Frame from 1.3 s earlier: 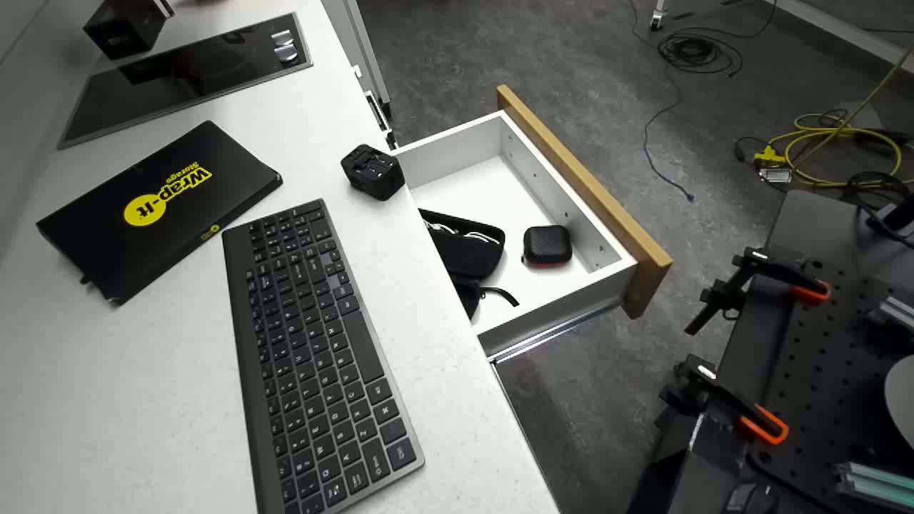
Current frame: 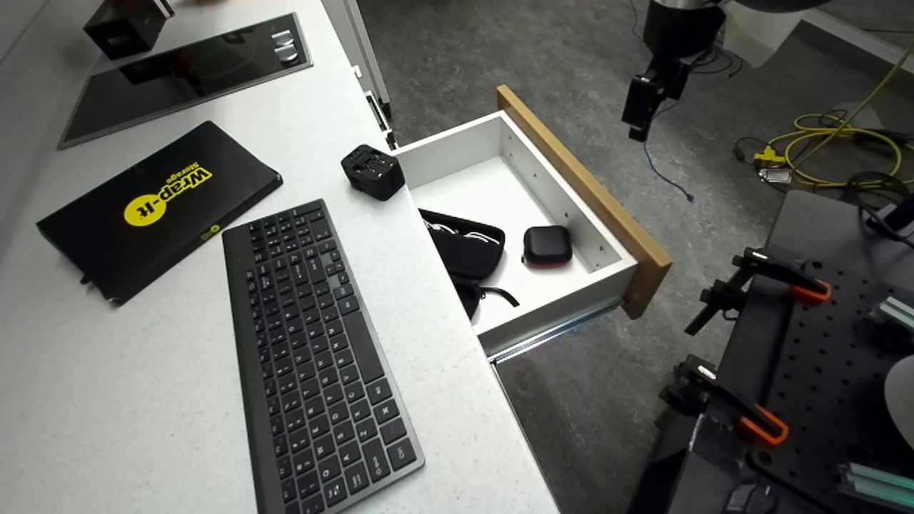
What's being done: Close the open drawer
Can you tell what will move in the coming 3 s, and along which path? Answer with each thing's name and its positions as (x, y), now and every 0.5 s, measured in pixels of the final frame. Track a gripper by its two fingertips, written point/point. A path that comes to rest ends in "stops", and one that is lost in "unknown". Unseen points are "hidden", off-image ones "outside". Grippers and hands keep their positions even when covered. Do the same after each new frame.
white drawer with wooden front: (514, 228) (514, 228) (514, 228) (514, 228) (499, 235) (449, 257) (431, 266)
small black earbud case: (547, 246) (547, 246) (547, 246) (547, 246) (532, 251) (483, 272) (465, 280)
robot gripper: (633, 137)/(641, 140) (625, 136)/(633, 139) (622, 137)/(626, 140) (595, 154)/(599, 158) (565, 165)/(569, 169) (520, 196)/(524, 201) (509, 211)/(513, 215)

